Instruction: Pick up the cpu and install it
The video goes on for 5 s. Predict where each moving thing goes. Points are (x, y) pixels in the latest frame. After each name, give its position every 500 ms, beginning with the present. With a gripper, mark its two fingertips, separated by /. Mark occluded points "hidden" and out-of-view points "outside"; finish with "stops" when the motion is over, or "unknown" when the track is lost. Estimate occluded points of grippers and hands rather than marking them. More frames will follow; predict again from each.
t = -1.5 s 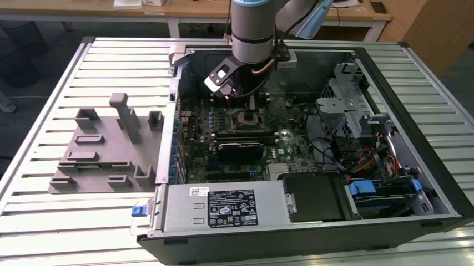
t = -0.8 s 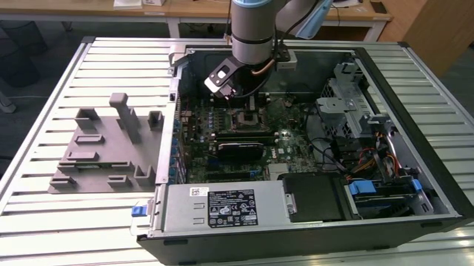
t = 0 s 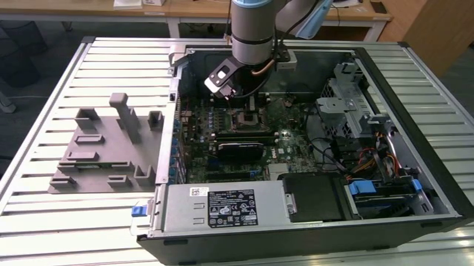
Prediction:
gripper: (247, 122)/(247, 122) (247, 122)/(247, 122) (248, 120)/(248, 120) (249, 116)/(249, 116) (249, 111)/(249, 111) (250, 110)/(250, 110) (250, 110)/(250, 110) (250, 110)/(250, 110) (250, 109)/(250, 109) (250, 106)/(250, 106) (251, 105)/(251, 105)

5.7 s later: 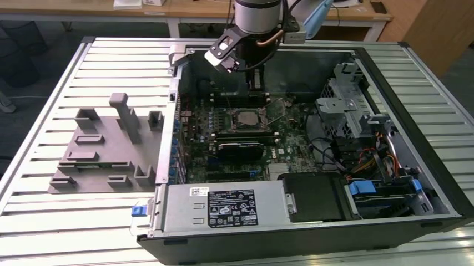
gripper: (252, 105)/(252, 104) (254, 105)/(254, 104) (257, 105)/(257, 104) (262, 104)/(262, 104) (266, 104)/(266, 104) (272, 104)/(272, 104) (280, 104)/(280, 104) (286, 104)/(286, 104) (291, 104)/(291, 104) (295, 104)/(295, 104) (295, 107)/(295, 106)

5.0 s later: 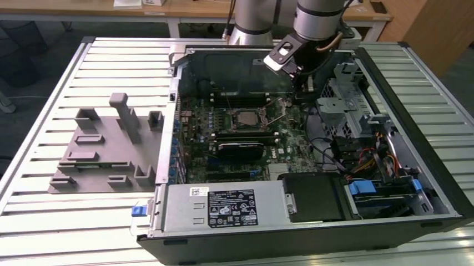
metal CPU socket load plate: (274, 112) (274, 112) (273, 111) (272, 111) (270, 111) (268, 110) (265, 110) (256, 113) (248, 117) stops
gripper: (295, 107)/(295, 106) (294, 109)/(294, 109) (293, 110)/(293, 110) (291, 111)/(290, 110) (287, 110)/(287, 110) (282, 110)/(282, 110) (275, 110)/(275, 110) (268, 110)/(268, 110) (264, 110)/(264, 110) (260, 110)/(260, 110) (255, 112)/(255, 112)

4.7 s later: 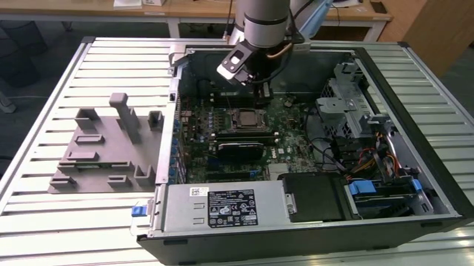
gripper: (258, 111)/(258, 111) (254, 113)/(254, 113) (249, 115)/(249, 115) stops

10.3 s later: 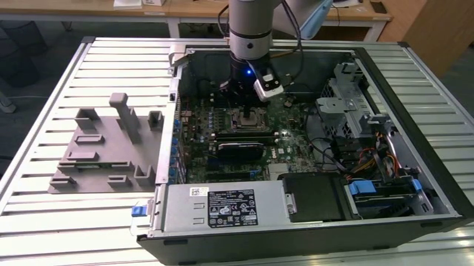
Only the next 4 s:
gripper: (246, 119)/(246, 119) (244, 119)/(243, 119) (241, 119)/(241, 119) (239, 119)/(238, 119) stops

